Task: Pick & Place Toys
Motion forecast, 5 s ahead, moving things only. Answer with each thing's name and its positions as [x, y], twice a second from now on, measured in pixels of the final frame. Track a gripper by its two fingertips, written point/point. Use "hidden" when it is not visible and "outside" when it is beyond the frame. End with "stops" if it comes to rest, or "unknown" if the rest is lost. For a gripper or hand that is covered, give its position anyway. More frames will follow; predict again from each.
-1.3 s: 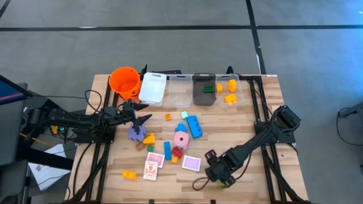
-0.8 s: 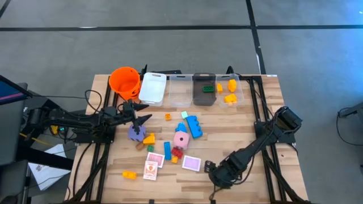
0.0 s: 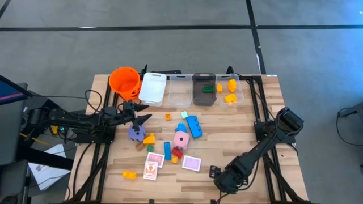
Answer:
lime green brick: hidden hidden hidden hidden hidden hidden [193, 108] [196, 77] hidden hidden hidden
robot's right gripper: [229, 181]/[219, 178] [226, 185]/[216, 183] [226, 183]/[215, 180] [224, 182]/[216, 180] [223, 185]/[217, 183] [209, 172]/[205, 169] [190, 105]/[193, 100] [196, 80]/[200, 77] [205, 81]/[209, 79] [201, 82]/[206, 79] [199, 85]/[208, 79]

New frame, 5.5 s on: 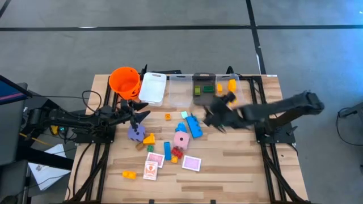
robot's left gripper: [149, 104]/[151, 111] [145, 98]/[145, 105] [155, 102]/[158, 112] [163, 108]/[165, 119] [158, 115]/[160, 126] [151, 124]/[152, 135] [160, 118]/[163, 128] [167, 112]/[169, 122] [163, 112]/[167, 121] [163, 113]/[166, 122] [166, 114]/[169, 123]
robot's right gripper: [205, 106]/[213, 97] [219, 129]/[227, 121] [210, 133]/[218, 126] [208, 128]/[217, 122] [206, 125]/[215, 119] [205, 125]/[215, 119] [205, 124]/[214, 118] stops

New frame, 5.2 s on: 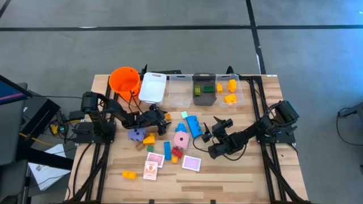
small orange square brick: [168, 117] [168, 117] [168, 115] [169, 111] [170, 122] [170, 132] [173, 139] [176, 143] [180, 143] [184, 144] [184, 146]
robot's left gripper: [167, 114]/[171, 123] [169, 117]/[170, 121] [170, 116]/[172, 120] [170, 108]/[171, 112] [173, 124]/[172, 128] [173, 134]/[172, 137] [173, 137]/[172, 140] [183, 145]/[182, 148] [187, 145]/[186, 149] stops
robot's right gripper: [204, 122]/[213, 117] [204, 122]/[213, 117] [204, 122]/[213, 117] [203, 123]/[212, 117] [194, 134]/[201, 124] [186, 142]/[191, 131] [183, 148]/[186, 136] [183, 150]/[185, 137] [182, 153]/[184, 140] [183, 150]/[184, 142] [183, 148]/[184, 144]

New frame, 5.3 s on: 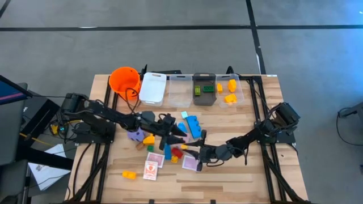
small orange square brick: [184, 147] [190, 127] [195, 112] [200, 103] [205, 95] stops
robot's left gripper: [186, 137]/[185, 143] [176, 122]/[175, 131] [165, 112]/[167, 120] [163, 111]/[165, 119] [163, 111]/[165, 119] [163, 113]/[165, 121] [165, 121]/[165, 129] [167, 137]/[166, 145] [173, 143]/[170, 154] [173, 142]/[170, 154] [169, 138]/[166, 149]
robot's right gripper: [183, 148]/[184, 144] [187, 132]/[188, 129] [199, 102]/[201, 99] [202, 92]/[206, 88] [195, 106]/[201, 99] [193, 126]/[198, 118] [196, 134]/[202, 125] stops

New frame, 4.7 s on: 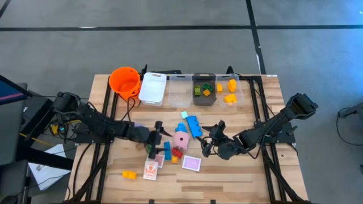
robot's left gripper: [172, 137]/[170, 149] [168, 139]/[165, 151] [166, 141]/[162, 152] [165, 143]/[163, 151] [167, 145]/[166, 148] [168, 148]/[168, 148] stops

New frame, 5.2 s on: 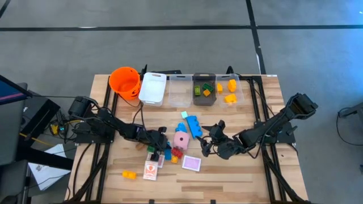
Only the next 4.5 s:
narrow blue brick: [167, 151] [167, 151] [168, 151] [169, 146] [168, 134] stops
robot's left gripper: [171, 149]/[171, 149] [171, 149]/[171, 149] [169, 149]/[169, 149] [170, 142]/[170, 142] [169, 127]/[169, 127] [171, 121]/[171, 121] [167, 119]/[167, 119] [163, 126]/[163, 126] [160, 132]/[160, 132] [162, 129]/[162, 129]

